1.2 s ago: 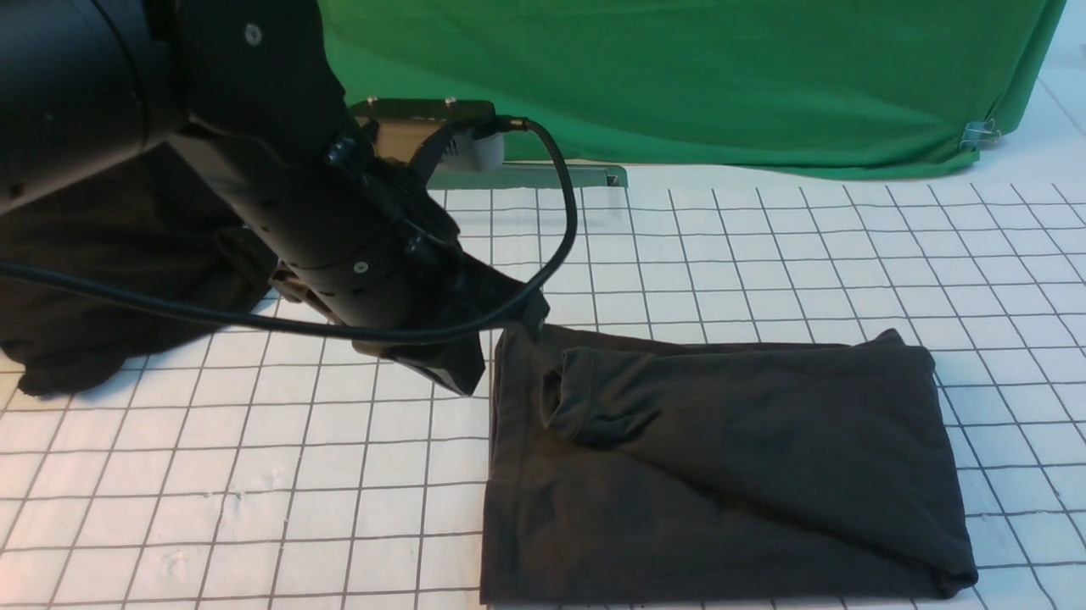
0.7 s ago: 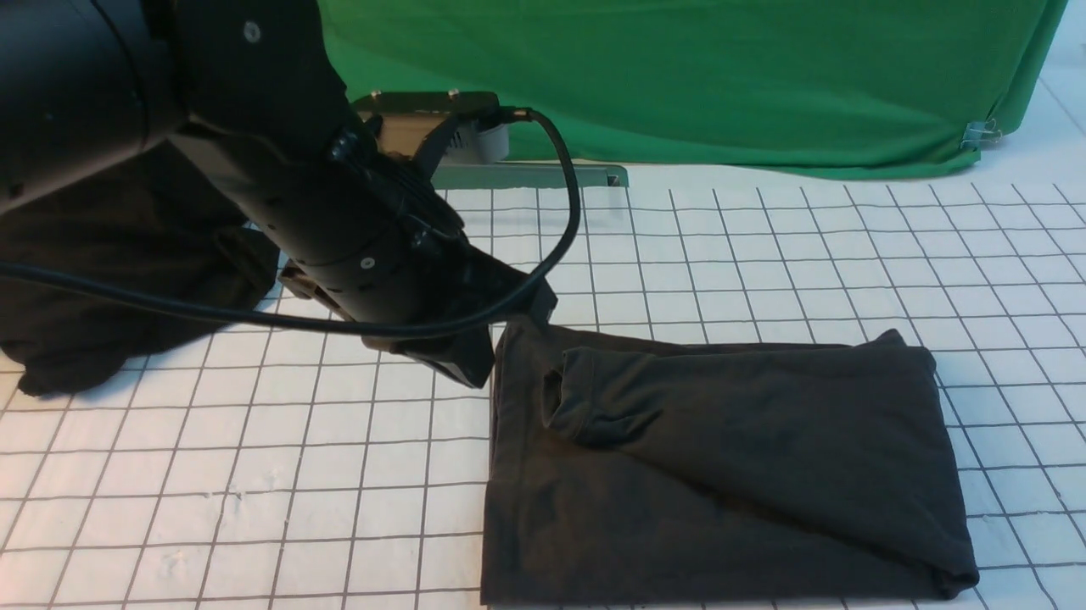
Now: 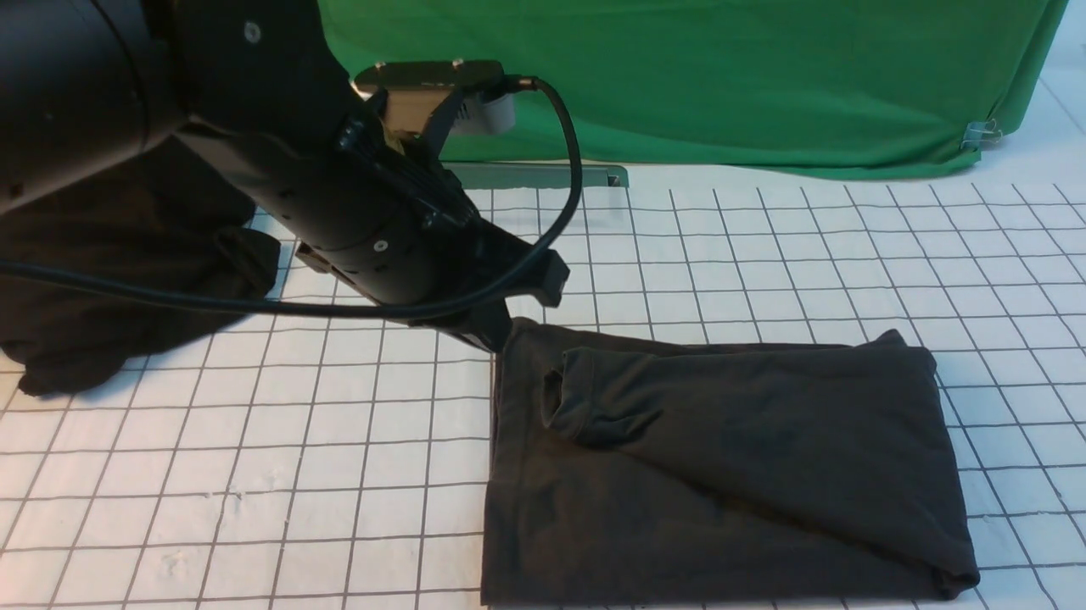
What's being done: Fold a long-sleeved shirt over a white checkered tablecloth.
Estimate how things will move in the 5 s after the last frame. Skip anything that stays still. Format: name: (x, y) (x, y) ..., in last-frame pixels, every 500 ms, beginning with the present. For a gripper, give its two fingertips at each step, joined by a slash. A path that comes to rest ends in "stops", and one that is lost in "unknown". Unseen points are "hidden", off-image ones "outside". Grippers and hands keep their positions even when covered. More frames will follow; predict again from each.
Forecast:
robot's left gripper: (496, 333)/(497, 333) (501, 322)/(502, 322) (471, 281)/(472, 281) (298, 190)/(299, 190) (113, 298)/(114, 298) (56, 252)/(57, 252) (65, 205)/(66, 205) (94, 294)/(94, 294) outside (32, 554)/(33, 554) (40, 557)/(41, 557)

